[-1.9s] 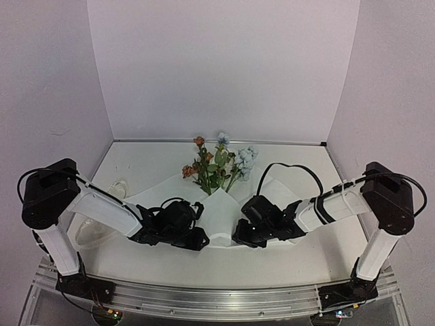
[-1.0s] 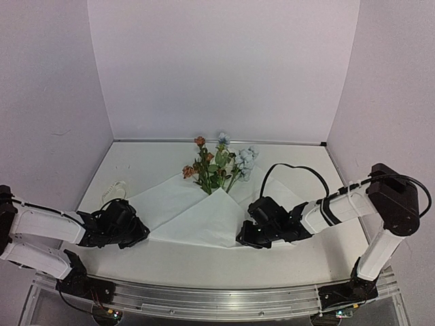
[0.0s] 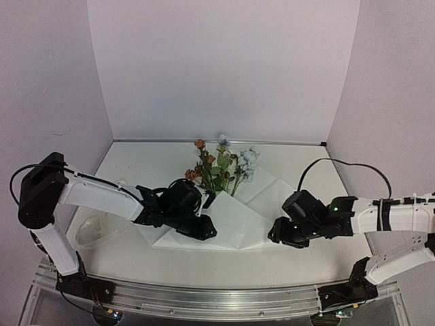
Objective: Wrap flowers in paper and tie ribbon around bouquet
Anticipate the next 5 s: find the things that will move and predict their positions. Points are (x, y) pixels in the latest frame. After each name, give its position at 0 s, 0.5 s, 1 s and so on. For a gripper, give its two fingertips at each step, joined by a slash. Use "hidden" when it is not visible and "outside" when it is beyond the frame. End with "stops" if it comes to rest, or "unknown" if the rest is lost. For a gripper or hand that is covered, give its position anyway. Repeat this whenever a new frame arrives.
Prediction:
white wrapping paper: (224, 215) (224, 215) (225, 215) (226, 215) (226, 215) (226, 215) (226, 215) (226, 214) (226, 213) (228, 213) (226, 205)
left gripper: (215, 235)/(217, 232) (219, 238)/(220, 235) (223, 241)/(224, 239) (225, 243)/(226, 240) (225, 243)/(227, 240) (226, 242)/(227, 240) (226, 242)/(227, 240) (226, 242)/(228, 240) (238, 238)/(239, 235) (250, 245)/(251, 242) (254, 242)/(255, 239)
right gripper: (268, 235)/(269, 238) (266, 238)/(268, 241) (265, 241)/(266, 244) (284, 242)/(285, 247) (302, 242)/(302, 251) (294, 241)/(294, 249) (292, 240)/(291, 246) (292, 239)/(291, 245) (292, 236)/(290, 244) (296, 235)/(294, 244) (283, 215)/(285, 218)

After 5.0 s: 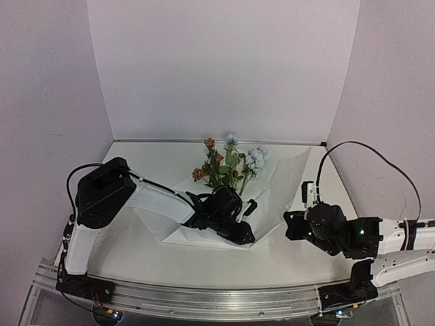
white wrapping paper: (226, 205) (221, 205) (217, 205) (212, 204) (208, 204) (207, 203) stops
left gripper: (254, 242)/(255, 239) (234, 235)/(235, 232) (215, 228)/(216, 225) (197, 225)/(198, 222) (187, 231)/(189, 228) (184, 196)/(193, 190) (194, 201)/(203, 191) (201, 202)/(208, 192) (204, 198)/(208, 191) (207, 194)/(208, 190) (206, 193)/(206, 191)
right gripper: (283, 215)/(285, 218) (272, 214)/(273, 217) (261, 213)/(262, 216) (246, 210)/(248, 214) (222, 203)/(224, 206) (213, 205)/(215, 208) (209, 208)/(210, 211) (209, 206)/(214, 211) (214, 203)/(223, 209) (220, 199)/(232, 207) (220, 207)/(234, 215)

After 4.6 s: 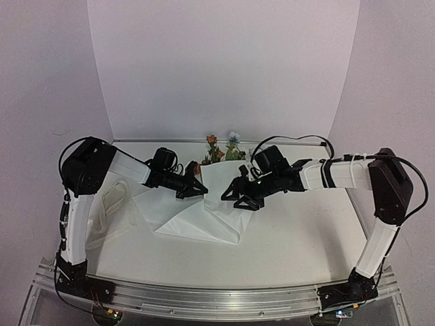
left gripper: (207, 193)/(208, 190) (205, 193)/(206, 191) (203, 194)/(204, 192) (204, 195)/(205, 193) (209, 199)/(212, 196) (214, 203)/(218, 198) (213, 208)/(216, 205) (213, 213)/(213, 211) stops
right gripper: (221, 198)/(234, 206) (220, 210)/(234, 218) (218, 221)/(233, 230) (219, 226)/(235, 237) (223, 223)/(240, 236) (227, 220)/(245, 235) (229, 212)/(245, 229) (233, 200)/(246, 220) (246, 180)/(255, 201) (260, 161)/(264, 183) (267, 152)/(271, 174)

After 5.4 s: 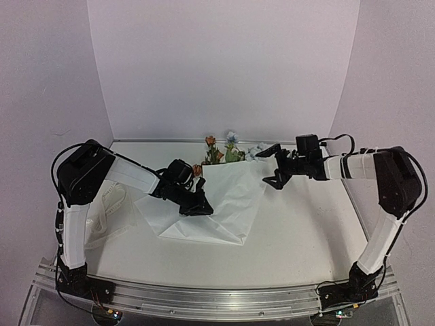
orange and blue flower bunch: (228, 170) (228, 170) (231, 170) (236, 171) stops
left gripper: (213, 213)/(213, 211) (212, 213)/(213, 211) (212, 213)/(213, 211) (212, 213)/(213, 211) (212, 213)/(213, 211) (212, 213)/(213, 211) (212, 213)/(213, 211) (212, 213)/(213, 211) (212, 213)/(213, 210) (210, 213)/(214, 209) (196, 212)/(204, 207)
right gripper: (256, 156)/(262, 179) (226, 206)/(237, 230) (229, 217)/(240, 238) (228, 245)/(249, 254) (242, 243)/(257, 245) (233, 237)/(244, 245) (226, 236)/(237, 248) (224, 241)/(236, 253) (226, 246)/(237, 257) (233, 247)/(243, 256) (232, 243)/(240, 249)

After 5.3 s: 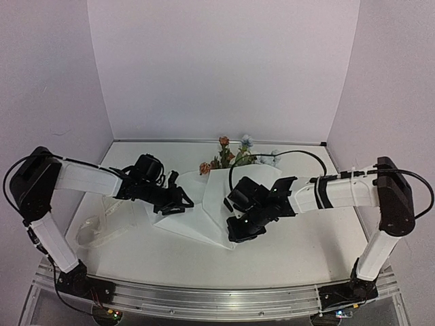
left gripper: (185, 211)/(194, 205) (174, 216)/(183, 209) (164, 220)/(171, 213) (165, 225)/(169, 220) (168, 230)/(171, 227) (162, 234)/(168, 227) (165, 240)/(172, 231) (172, 239)/(177, 232) (178, 233)/(180, 230) (181, 231)/(182, 228) (178, 235)/(179, 232)
right gripper: (229, 239)/(237, 242) (221, 238)/(227, 240) (212, 236)/(217, 238) (215, 236)/(219, 238) (225, 238)/(228, 240) (228, 240)/(232, 242) (228, 240)/(232, 242) (227, 241)/(235, 241) (224, 243)/(239, 239) (217, 244)/(238, 238) (214, 241)/(237, 236)

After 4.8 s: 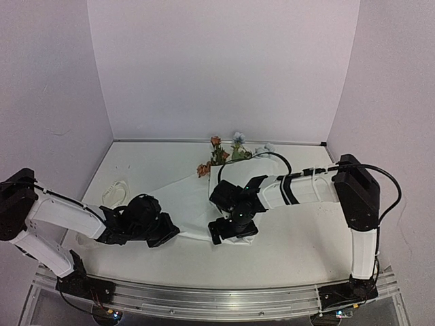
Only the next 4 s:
white wrapping paper: (216, 201) (215, 200) (220, 198) (231, 197) (232, 197) (236, 198) stops
left gripper: (179, 233)/(180, 230) (179, 236)/(180, 233) (188, 225)/(190, 222) (203, 220)/(204, 217) (213, 219)/(214, 215) (228, 219)/(229, 216) (237, 221)/(239, 219) (239, 225)/(241, 223) (241, 229)/(242, 226)
right gripper: (215, 244)/(237, 238) (213, 238)/(236, 235) (210, 242)/(232, 237) (218, 242)/(239, 237) (223, 226)/(237, 227) (247, 226)/(253, 229) (260, 225)/(262, 228) (255, 217)/(259, 221) (251, 210)/(255, 214)

